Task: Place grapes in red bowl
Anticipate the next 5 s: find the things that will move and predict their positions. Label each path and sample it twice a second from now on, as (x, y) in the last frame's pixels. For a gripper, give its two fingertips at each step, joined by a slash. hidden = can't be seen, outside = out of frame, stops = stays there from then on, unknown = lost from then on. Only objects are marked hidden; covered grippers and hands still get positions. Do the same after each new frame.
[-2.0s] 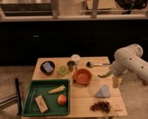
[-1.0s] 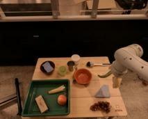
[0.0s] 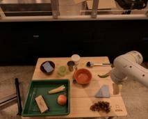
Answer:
bunch of dark red grapes: (101, 107) (101, 107) (101, 107) (101, 107) (101, 107) (101, 107) (101, 107) (100, 107) (100, 107) (102, 105) (103, 103)
robot's right gripper: (115, 91)/(109, 74) (114, 96)/(107, 78) (113, 102)/(105, 83) (111, 105)/(104, 87) (111, 108)/(103, 90) (109, 110)/(101, 93) (108, 111)/(100, 94) (105, 108)/(100, 98) (103, 104)/(102, 102) (104, 101)/(104, 100) (105, 100)/(103, 96)

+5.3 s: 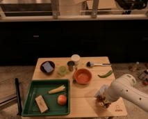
bunch of dark red grapes: (103, 101) (103, 98) (103, 96) (102, 93) (101, 89) (99, 85) (97, 81) (96, 78) (95, 75) (94, 72) (93, 70)
robot's right gripper: (105, 100)/(103, 95) (105, 97)/(103, 92) (104, 95)/(102, 90) (103, 93)/(102, 88) (102, 87)/(101, 84) (100, 82)/(99, 80) (97, 78)/(97, 76) (95, 75)/(95, 73) (95, 72)/(94, 70) (94, 70)/(93, 68) (93, 67)/(92, 65)

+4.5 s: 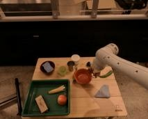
bunch of dark red grapes: (94, 72) (93, 70) (92, 68) (90, 68) (89, 68) (88, 68) (88, 68) (87, 68) stops
robot's right gripper: (94, 70)/(93, 68) (93, 67)/(92, 65) (92, 65)/(91, 63) (90, 65)/(89, 63) (89, 65)/(88, 63) (88, 65)/(87, 63) (87, 65)/(86, 64) (86, 65)/(85, 64) (86, 65)/(84, 64) stops

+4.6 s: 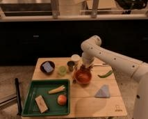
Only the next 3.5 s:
bunch of dark red grapes: (86, 68) (86, 68) (86, 69) (85, 69) (85, 70) (85, 71) (84, 71) (83, 77)
robot's right gripper: (86, 66)/(84, 64) (85, 66)/(84, 64) (85, 66)/(83, 65) (85, 67)/(84, 65) (85, 68)/(83, 67) (85, 70)/(83, 67) (88, 73)/(80, 64) (89, 73)/(79, 62)

